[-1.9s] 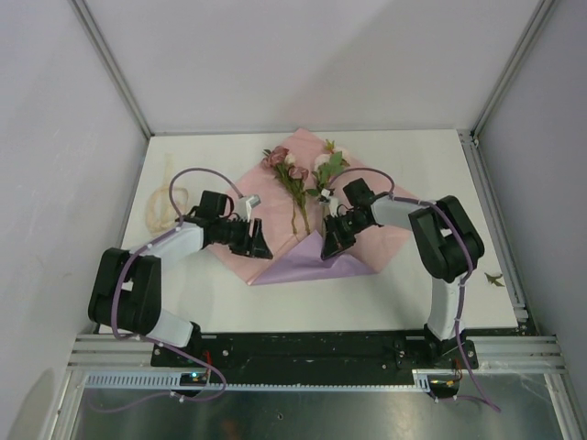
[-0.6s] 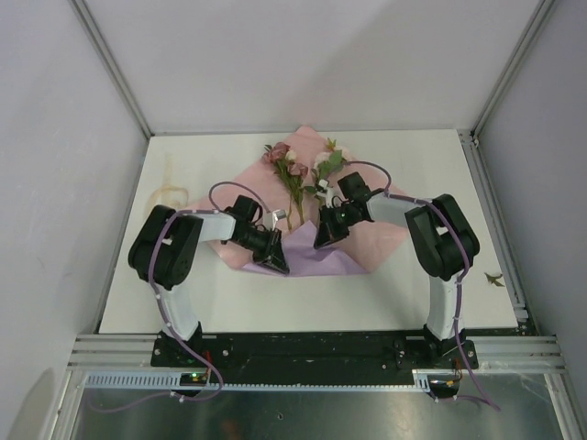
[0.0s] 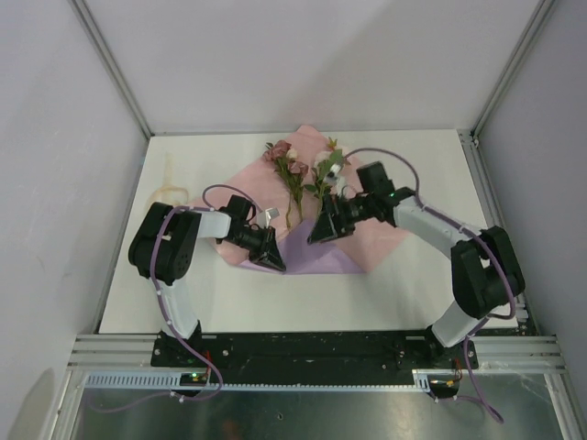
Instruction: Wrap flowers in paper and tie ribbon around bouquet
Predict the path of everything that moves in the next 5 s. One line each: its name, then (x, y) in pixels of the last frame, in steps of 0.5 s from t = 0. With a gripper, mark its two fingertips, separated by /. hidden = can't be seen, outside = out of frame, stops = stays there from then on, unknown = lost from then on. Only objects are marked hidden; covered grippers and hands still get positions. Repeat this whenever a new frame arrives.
robot's left gripper: (284, 269)/(285, 268) (283, 269)/(285, 268) (281, 268)/(283, 267) (290, 275)/(293, 275) (266, 273)/(269, 271) (245, 267)/(247, 266) (292, 253)/(294, 253) (320, 268)/(320, 268) (314, 262)/(316, 261) (285, 210)/(290, 209) (282, 203)/(287, 201)
robot's right gripper: (308, 241)/(319, 241) (296, 261)/(311, 268) (312, 261)/(328, 271) (314, 262)/(330, 272) (318, 261)/(334, 272) (320, 261)/(336, 272) (318, 263)/(335, 273) (319, 263)/(335, 273) (327, 264)/(342, 272) (319, 229)/(331, 234) (319, 203)/(328, 206)

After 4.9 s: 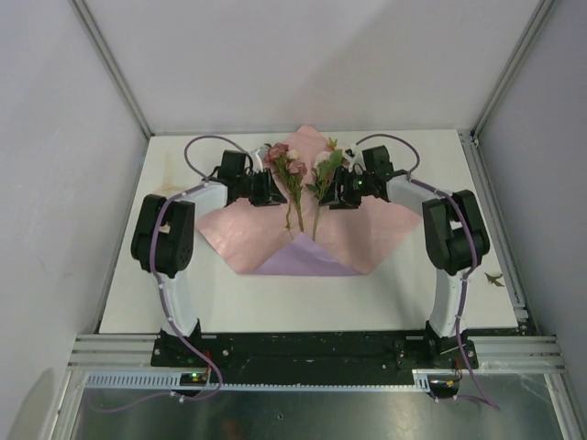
pink and purple wrapping paper: (304, 212) (303, 220) (303, 225) (303, 225) (303, 225) (303, 225) (303, 224) (303, 220) (303, 215) stops
robot's left gripper: (281, 203)/(286, 201) (287, 204)/(291, 203) (288, 207)/(297, 205) (264, 235)/(276, 264) (274, 294)/(268, 323) (288, 291)/(283, 311) (283, 291)/(282, 302) (289, 281)/(289, 286) (291, 261)/(293, 265) (281, 245)/(288, 254) (238, 198)/(261, 213)
robot's right gripper: (320, 204)/(329, 207) (312, 207)/(316, 208) (305, 204)/(316, 207) (323, 233)/(332, 234) (324, 271)/(329, 272) (325, 281)/(329, 282) (322, 283)/(329, 284) (328, 264)/(337, 261) (329, 262)/(337, 255) (330, 257)/(330, 257) (327, 253)/(327, 253)

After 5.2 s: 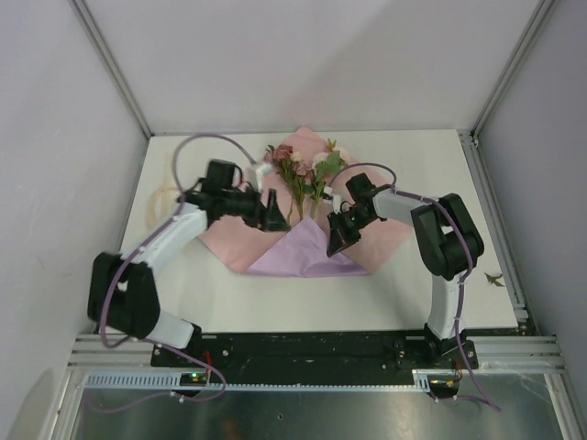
robot's left gripper: (276, 222)/(290, 228) (324, 257)/(324, 257) (320, 264)/(320, 264) stops
robot's right gripper: (329, 254)/(329, 254) (330, 257)/(330, 257) (330, 254)/(337, 254) (322, 267)/(326, 266) (322, 277)/(326, 278) (320, 268)/(322, 269) (323, 273)/(325, 273) (330, 278)/(333, 279) (394, 230)/(409, 238) (409, 218)/(428, 233) (384, 206)/(394, 224)

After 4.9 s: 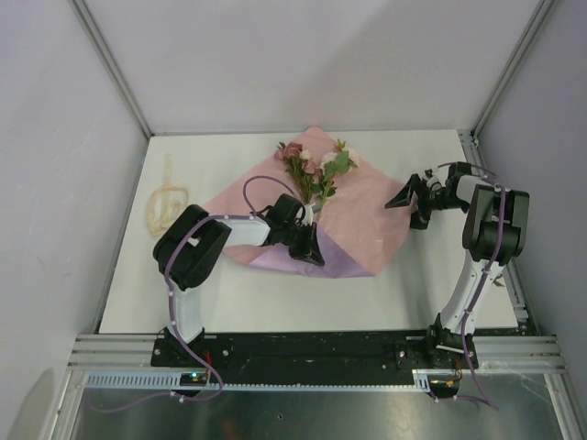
pink and purple wrapping paper: (308, 212) (305, 211) (305, 211) (306, 210) (306, 210) (297, 209) (287, 208) stops
robot's left gripper: (323, 264)/(323, 264) (324, 263)/(324, 263) (324, 263)/(324, 263) (324, 263)/(324, 263) (324, 263)/(324, 263) (325, 263)/(325, 263) (326, 262)/(326, 262) (326, 262)/(326, 262) (326, 262)/(326, 262) (321, 255)/(324, 254) (274, 238)/(289, 236)
robot's right gripper: (386, 206)/(397, 223) (377, 210)/(384, 220) (380, 227)/(397, 238) (384, 222)/(399, 234) (377, 225)/(387, 233) (364, 226)/(364, 226) (320, 217)/(320, 217) (308, 208)/(308, 208) (312, 208)/(312, 208) stops

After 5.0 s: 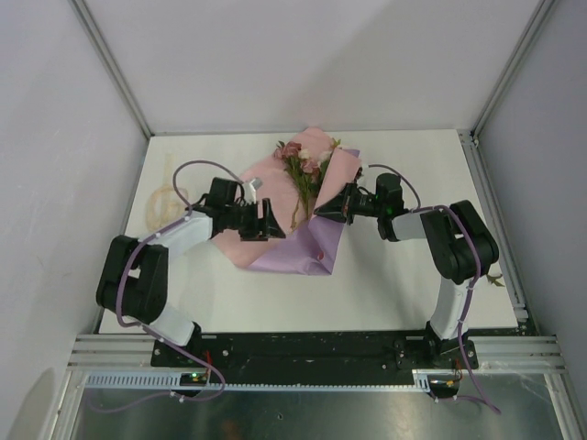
robot's left gripper: (269, 239)/(285, 237) (267, 257)/(277, 257) (280, 255)/(280, 255) (283, 253)/(283, 253) (276, 249)/(284, 248) (272, 232)/(283, 230) (279, 209)/(280, 208) (276, 208)/(276, 208) (273, 208)/(273, 208) (254, 196)/(266, 194) (306, 224)/(308, 223)
robot's right gripper: (314, 212)/(314, 212) (311, 214)/(311, 214) (296, 215)/(296, 215) (284, 226)/(284, 226) (279, 223)/(285, 234) (280, 218)/(286, 231) (281, 220)/(287, 231) (294, 237)/(299, 240) (309, 260)/(310, 261) (316, 266)/(316, 266) (320, 271)/(320, 271)

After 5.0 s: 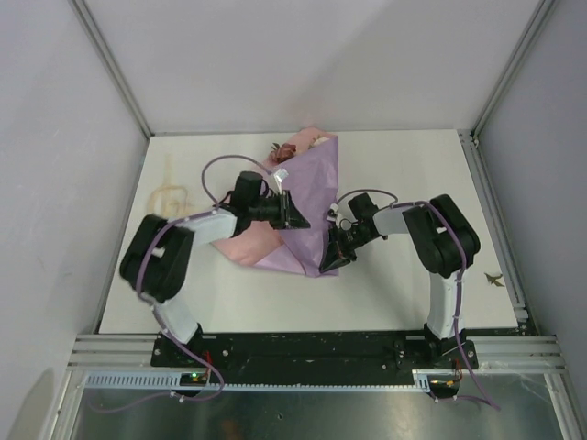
pink and purple wrapping paper: (282, 206) (282, 207) (282, 207) (283, 208) (283, 209) (283, 210) (283, 210) (284, 209) (286, 209) (292, 207) (298, 204)
robot's left gripper: (307, 224)/(309, 224) (303, 236)/(303, 236) (303, 235)/(303, 235) (302, 243)/(302, 243) (302, 244)/(302, 244) (246, 240)/(256, 233) (214, 259)/(225, 240) (231, 242)/(240, 227) (238, 228)/(246, 214) (247, 227)/(247, 226) (301, 210)/(301, 210)
robot's right gripper: (320, 271)/(320, 271) (308, 258)/(312, 259) (299, 263)/(301, 264) (296, 277)/(299, 278) (298, 263)/(300, 264) (300, 267)/(302, 268) (301, 268)/(302, 268) (301, 268)/(301, 268) (301, 268)/(301, 268) (301, 268)/(301, 268) (295, 271)/(295, 271)

